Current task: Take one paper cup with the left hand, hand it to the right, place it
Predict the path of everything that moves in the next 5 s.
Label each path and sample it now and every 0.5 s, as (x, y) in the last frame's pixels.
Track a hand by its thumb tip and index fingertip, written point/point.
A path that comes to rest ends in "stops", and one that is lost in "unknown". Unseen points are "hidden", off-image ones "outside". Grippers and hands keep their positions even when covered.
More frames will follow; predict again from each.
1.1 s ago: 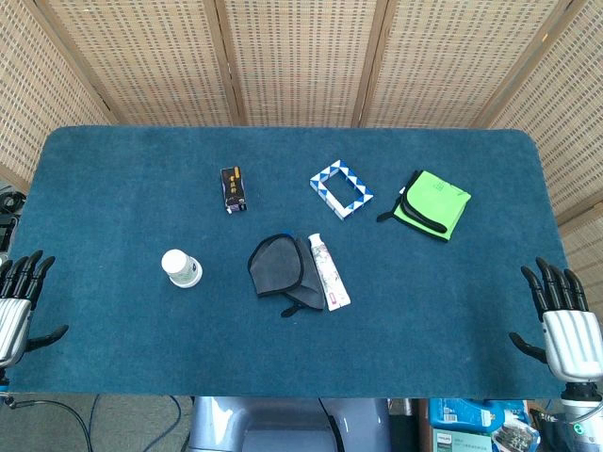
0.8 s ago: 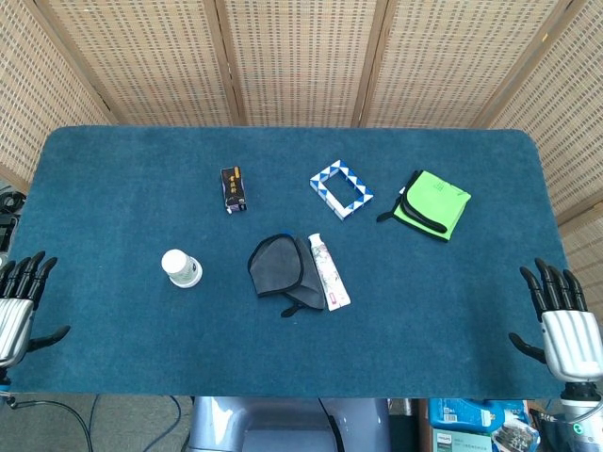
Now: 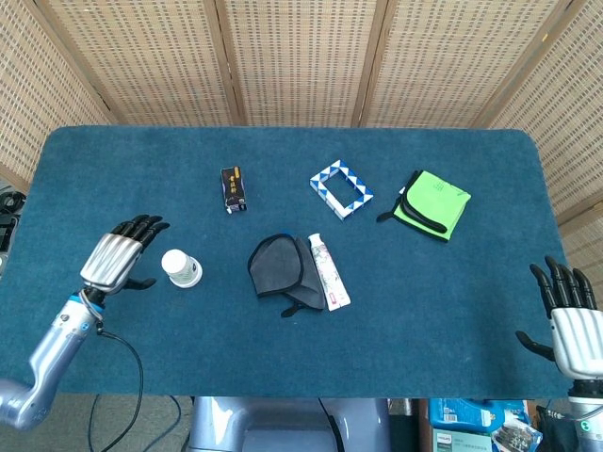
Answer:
white paper cup: (181, 268) (181, 268) (181, 268) (184, 264) (208, 263) (263, 261) (303, 253) (328, 250) (334, 252) stops
white paper cup: (183, 270) (183, 270) (183, 270) (187, 266) (212, 265) (268, 263) (307, 255) (333, 252) (338, 254) stops
left robot hand: (155, 281)/(170, 225) (167, 286)/(182, 242) (172, 282)/(183, 246) (177, 277)/(184, 243) (200, 276)/(205, 243) (252, 276)/(255, 238) (292, 266)/(293, 229) (318, 261)/(318, 226) (324, 262)/(325, 229) stops
right robot hand: (516, 332)/(531, 265) (523, 332)/(540, 265) (525, 331)/(543, 263) (527, 331)/(545, 263) (513, 328)/(524, 263) (484, 309)/(478, 254) (451, 292)/(440, 251) (401, 278)/(390, 250) (371, 276)/(356, 254) (354, 275)/(337, 259) (351, 273)/(333, 256)
human hand: outside outside outside outside outside outside outside outside (535, 415)/(531, 427) (522, 422)/(520, 434) (529, 428)/(525, 437)

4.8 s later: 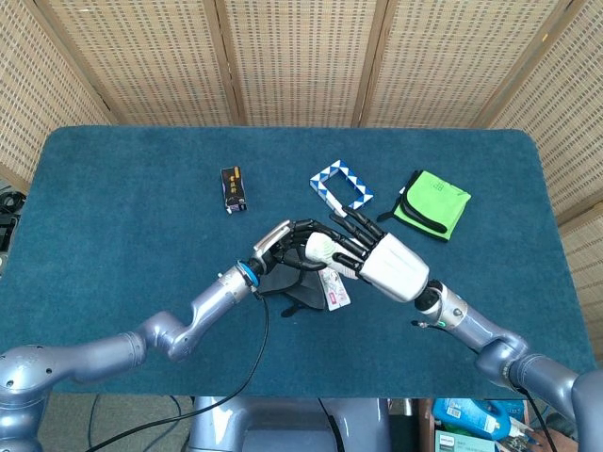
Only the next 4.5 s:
white paper cup: (333, 253) (332, 253) (331, 253) (331, 253) (328, 250) (301, 233) (241, 224) (171, 228) (162, 233) (163, 234)
white paper cup: (337, 256) (336, 256) (336, 256) (336, 255) (345, 256) (391, 271) (414, 282) (415, 289) (416, 294) (416, 295)
left robot hand: (326, 266)/(325, 231) (325, 266)/(324, 231) (324, 266)/(324, 231) (324, 266)/(323, 231) (321, 263)/(321, 230) (293, 246)/(292, 214) (233, 235)/(236, 204) (160, 240)/(170, 206) (144, 243)/(154, 186) (100, 270)/(90, 203)
right robot hand: (351, 273)/(333, 256) (352, 273)/(334, 256) (354, 273)/(336, 256) (354, 273)/(337, 256) (362, 273)/(344, 256) (396, 275)/(380, 256) (416, 285)/(399, 268) (418, 283)/(398, 262) (431, 282)/(404, 240) (490, 309)/(493, 249)
human hand: (529, 432)/(526, 443) (528, 423)/(524, 429) (529, 432)/(524, 438) outside outside (533, 427)/(524, 438) (535, 431)/(522, 441) outside outside outside

